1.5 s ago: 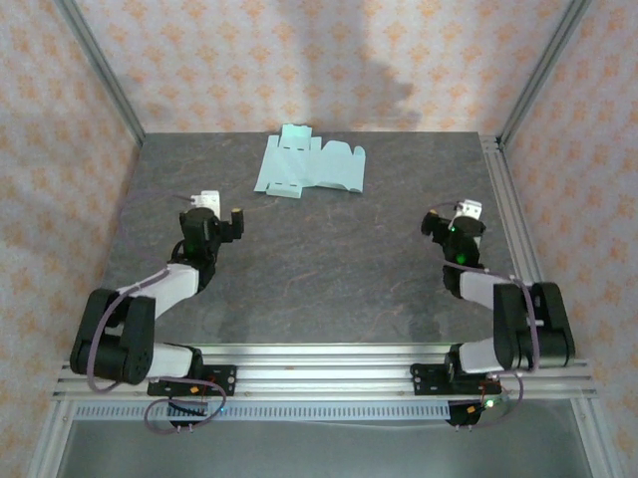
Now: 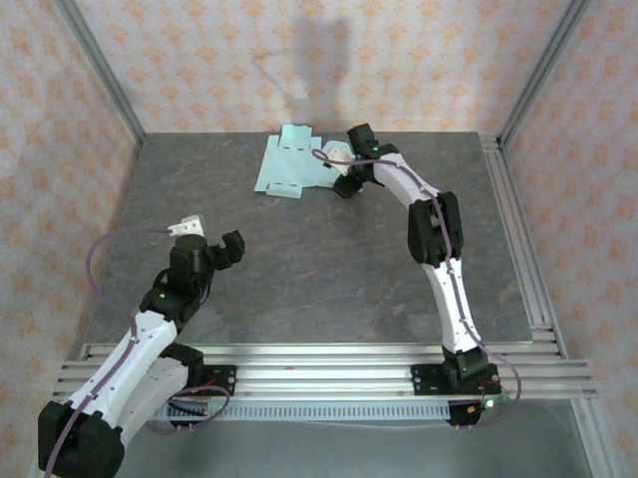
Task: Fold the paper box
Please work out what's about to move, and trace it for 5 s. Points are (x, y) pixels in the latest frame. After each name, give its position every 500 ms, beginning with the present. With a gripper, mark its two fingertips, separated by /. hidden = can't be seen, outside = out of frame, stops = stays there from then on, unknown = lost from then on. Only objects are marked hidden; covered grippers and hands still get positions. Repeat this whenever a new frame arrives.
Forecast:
light blue paper box: (307, 164) (316, 168) (325, 171) (342, 182) (364, 198) (382, 211) (382, 211) (379, 212) (360, 218) (343, 227) (333, 235)
robot's left gripper: (199, 243)/(233, 233) (198, 247)/(232, 236) (202, 251)/(236, 240) (205, 243)/(240, 236) (213, 245)/(248, 240) (259, 242)/(291, 238) (292, 236)/(325, 236) (291, 237)/(324, 238) (285, 233)/(319, 233) (279, 236)/(313, 236) (298, 246)/(325, 239)
robot's right gripper: (338, 191)/(346, 178) (339, 191)/(339, 191) (337, 205)/(337, 205) (334, 217)/(334, 217) (337, 213)/(355, 221) (393, 188)/(418, 201) (429, 199)/(445, 207) (433, 212)/(434, 212) (416, 231)/(416, 232) (377, 239)/(383, 248) (395, 217)/(413, 231)

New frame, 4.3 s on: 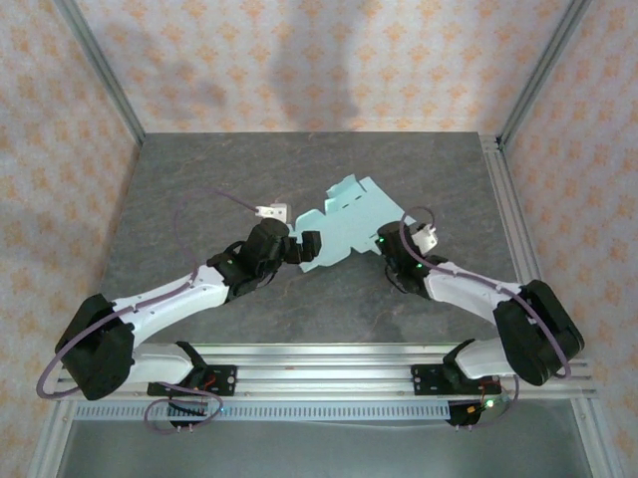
light blue paper box: (349, 221) (333, 235) (333, 235) (333, 236) (334, 235) (334, 234) (334, 233) (333, 237) (344, 239) (339, 238) (336, 240)
robot's left gripper: (280, 234)/(314, 234) (285, 241)/(318, 237) (322, 238)/(338, 232) (312, 241)/(321, 238) (311, 244)/(320, 241) (312, 244)/(321, 241) (312, 244)/(321, 241) (306, 247)/(328, 240) (285, 234)/(315, 224) (278, 237)/(308, 228) (273, 239)/(303, 229)
robot's right gripper: (392, 240)/(392, 240) (380, 227)/(397, 243) (392, 210)/(413, 219) (383, 198)/(401, 205) (372, 207)/(387, 214) (370, 211)/(376, 213) (367, 210)/(370, 211) (371, 218)/(371, 218) (385, 228)/(386, 228) (378, 227)/(378, 227) (377, 229)/(377, 229)

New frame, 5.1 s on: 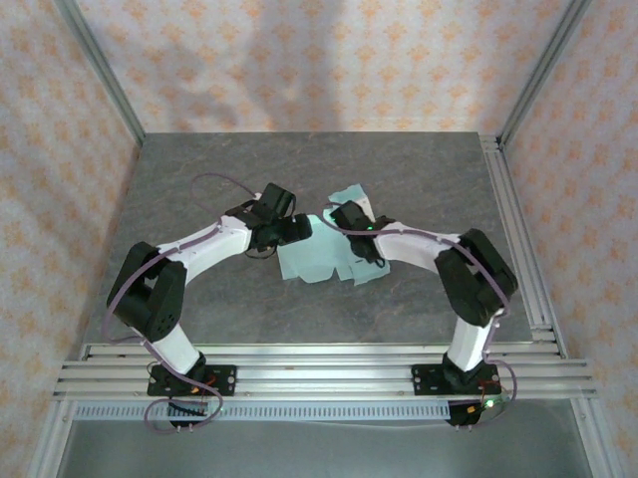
light blue paper box: (336, 240) (330, 244) (321, 246) (309, 258) (309, 260) (312, 267) (312, 265) (311, 264) (311, 266) (311, 265) (313, 272)
robot's left gripper: (274, 239)/(303, 230) (277, 232)/(309, 224) (288, 206)/(320, 198) (319, 178)/(351, 169) (326, 195)/(357, 190) (326, 211)/(354, 205) (324, 211)/(351, 203) (326, 195)/(354, 194) (329, 199)/(346, 198) (316, 200)/(331, 199) (315, 218)/(330, 216)
robot's right gripper: (376, 230)/(376, 230) (373, 234)/(374, 234) (364, 231)/(364, 231) (351, 234)/(351, 234) stops

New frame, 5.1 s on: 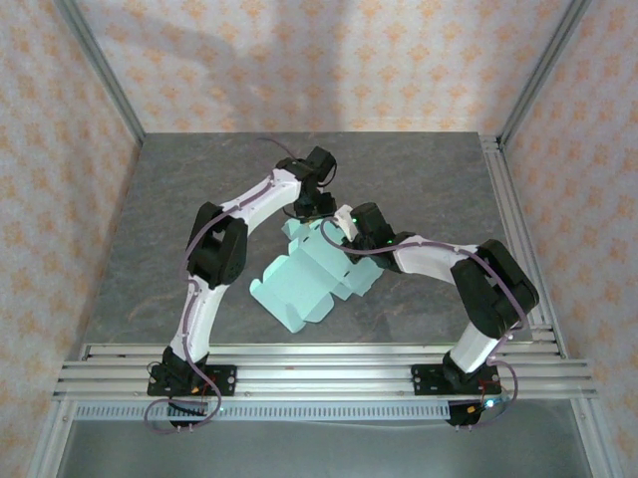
light blue paper box: (314, 273) (313, 268) (312, 265) (309, 255) stops
robot's left gripper: (316, 220)/(330, 218) (327, 219)/(333, 217) (326, 219)/(336, 216) (296, 202)/(326, 197) (263, 196)/(298, 187) (246, 219)/(279, 210) (243, 223)/(276, 216) (243, 224)/(277, 217) (243, 224)/(277, 217) stops
robot's right gripper: (348, 236)/(349, 236) (349, 236)/(349, 236) (350, 235)/(350, 235) (343, 216)/(343, 216) (355, 231)/(355, 230) (350, 238)/(360, 233) (357, 242)/(369, 240) (356, 245)/(363, 243) (355, 244)/(362, 243) stops

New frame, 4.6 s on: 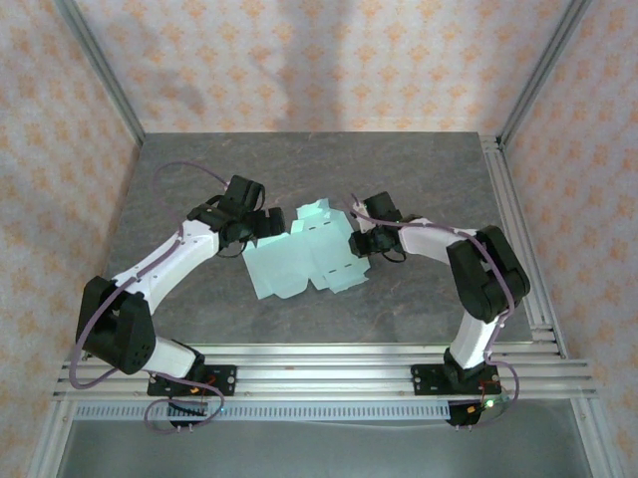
light blue paper box: (307, 252) (307, 253) (306, 254) (307, 255) (307, 254) (308, 254) (317, 248) (331, 237) (343, 231) (339, 238) (340, 237)
robot's left gripper: (242, 228)/(276, 222) (243, 229)/(277, 222) (244, 229)/(278, 223) (244, 229)/(278, 223) (244, 229)/(278, 222) (244, 229)/(278, 223) (242, 230)/(277, 223) (240, 232)/(274, 224) (237, 224)/(269, 213) (244, 223)/(273, 211) (277, 222)/(291, 215)
robot's right gripper: (353, 246)/(357, 245) (352, 247)/(358, 245) (352, 249)/(355, 248) (354, 249)/(354, 249) (354, 247)/(357, 246) (355, 246)/(356, 246) (360, 237)/(360, 237) (367, 211)/(367, 211) (366, 206)/(366, 205) (364, 214)/(364, 213) (367, 211)/(367, 211)

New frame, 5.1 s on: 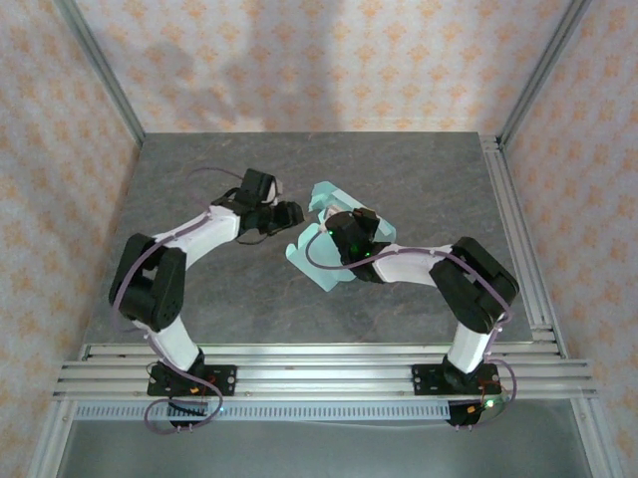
light blue paper box: (340, 237) (343, 238) (344, 239) (345, 241) (345, 244) (343, 248) (341, 252) stops
robot's left gripper: (288, 224)/(300, 218) (304, 237)/(313, 232) (304, 236)/(313, 230) (293, 230)/(309, 220) (271, 206)/(290, 195) (288, 198)/(307, 189) (295, 210)/(315, 203) (294, 219)/(313, 212) (292, 226)/(311, 219) (292, 213)/(301, 210) (299, 206)/(308, 207)
robot's right gripper: (367, 211)/(367, 211) (368, 214)/(368, 213) (369, 215)/(369, 215) (370, 216)/(370, 215) (370, 216)/(370, 216) (370, 224)/(370, 224) (371, 221)/(371, 221) (369, 222)/(369, 222) (366, 221)/(366, 221) stops

